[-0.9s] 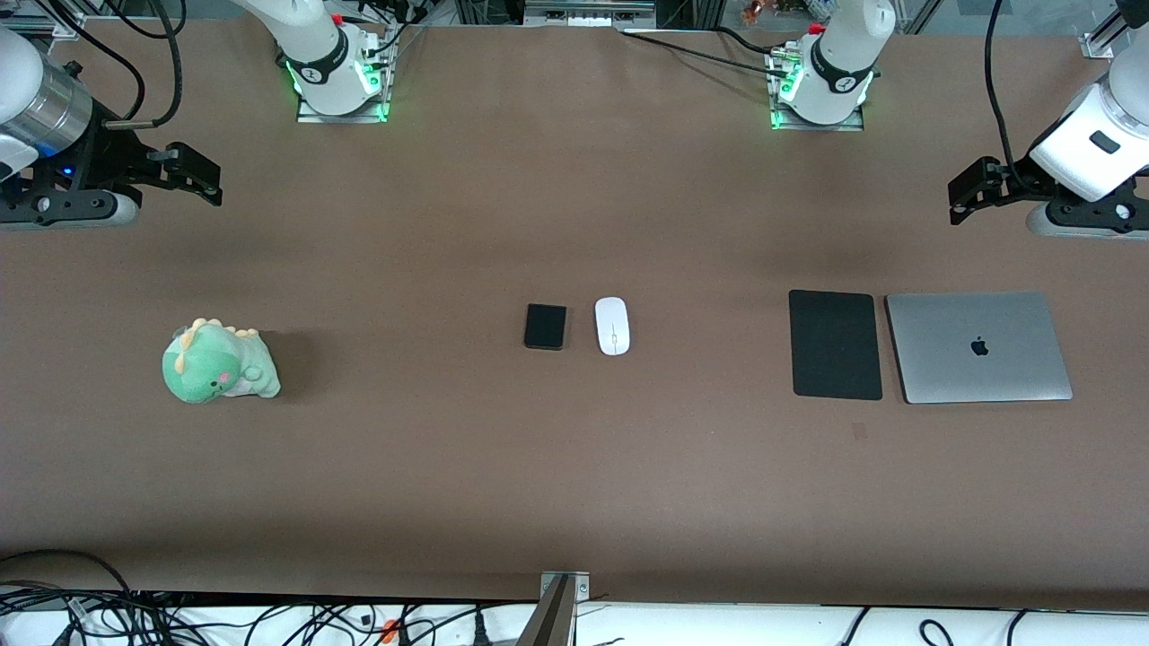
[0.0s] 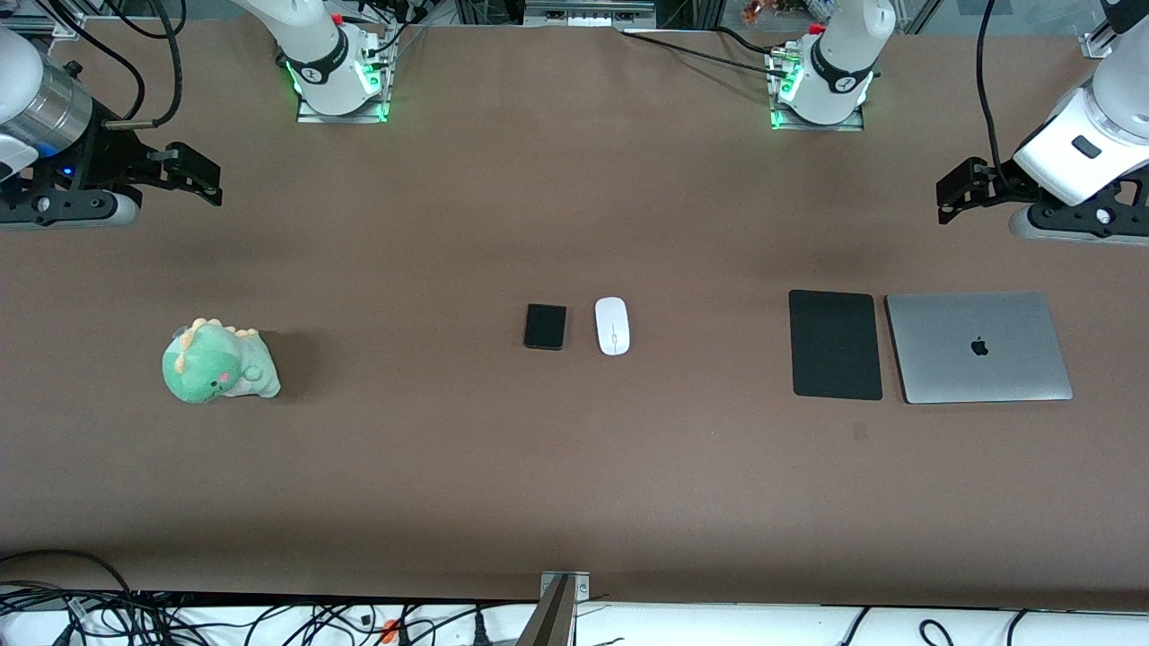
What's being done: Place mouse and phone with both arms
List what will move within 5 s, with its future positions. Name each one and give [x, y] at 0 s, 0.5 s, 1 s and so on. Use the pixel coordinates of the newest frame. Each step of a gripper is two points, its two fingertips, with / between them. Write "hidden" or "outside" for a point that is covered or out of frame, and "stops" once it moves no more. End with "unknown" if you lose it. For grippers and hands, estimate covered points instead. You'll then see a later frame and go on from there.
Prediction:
white computer mouse: [612, 325] [612, 325] [612, 325] [612, 325] [612, 325] [612, 325] [612, 325] [612, 325] [625, 337] hidden [860, 327]
robot's left gripper: [944, 217]/[1020, 222] [922, 212]/[997, 220] [803, 230]/[865, 247] [668, 304]/[720, 317] [591, 308]/[640, 307] [592, 323]/[638, 322] [588, 325]/[633, 322] [589, 326]/[628, 323] [600, 334]/[630, 333] [711, 342]/[747, 339] [829, 333]/[865, 334]
robot's right gripper: [141, 205]/[214, 202] [141, 205]/[214, 202] [140, 205]/[213, 203] [139, 206]/[213, 203] [139, 206]/[212, 203] [139, 206]/[212, 203] [139, 206]/[212, 203] [139, 206]/[212, 203] [136, 208]/[209, 206] [172, 238]/[242, 234] [317, 282]/[377, 277]

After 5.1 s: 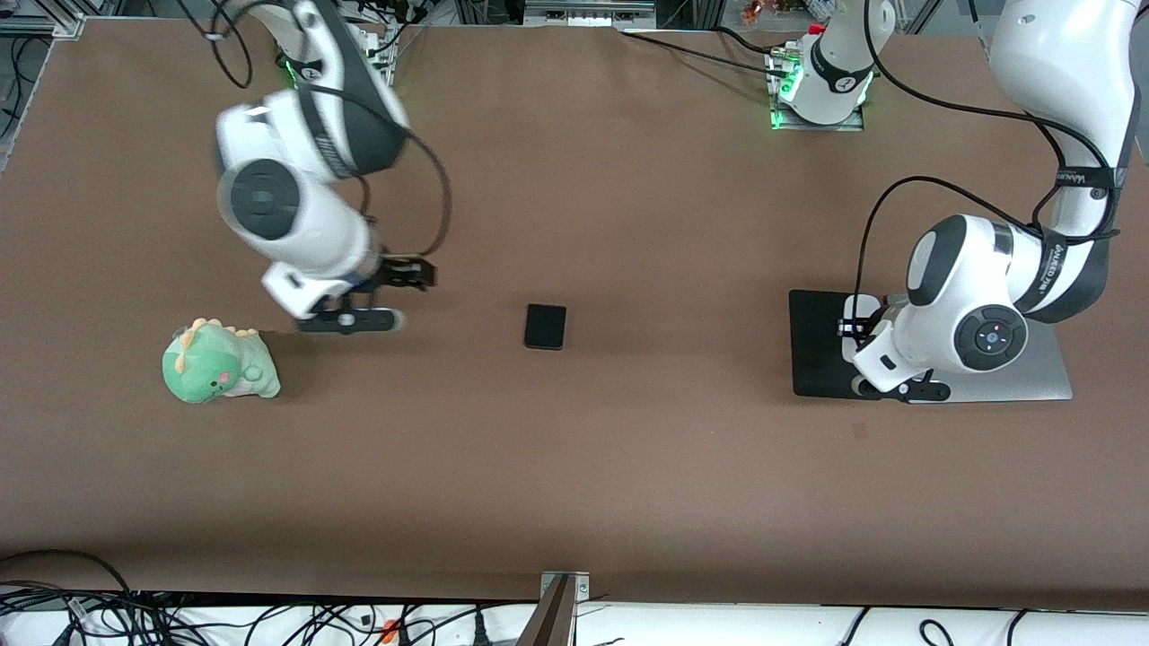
white computer mouse: [860, 327] [840, 333] [840, 337] [829, 337] stops
small black phone: [544, 327] [544, 327] [544, 327] [544, 327] [535, 330] [496, 345] [377, 360] [337, 364] stops
robot's left gripper: [840, 327]/[875, 329] [820, 332]/[852, 336] [822, 338]/[852, 341] [810, 333]/[855, 339] [849, 320]/[904, 326] [935, 293]/[1008, 301] [954, 282]/[1030, 290] [956, 280]/[1032, 287] [985, 261]/[1061, 262] [969, 231]/[1044, 233] [964, 233]/[1038, 235]
robot's right gripper: [361, 288]/[418, 287] [472, 308]/[521, 315] [507, 311]/[551, 322] [526, 309]/[569, 320] [528, 313]/[567, 319] [473, 334]/[512, 333] [352, 357]/[394, 351] [315, 355]/[355, 347] [309, 355]/[351, 347] [301, 352]/[351, 344] [262, 285]/[318, 281]

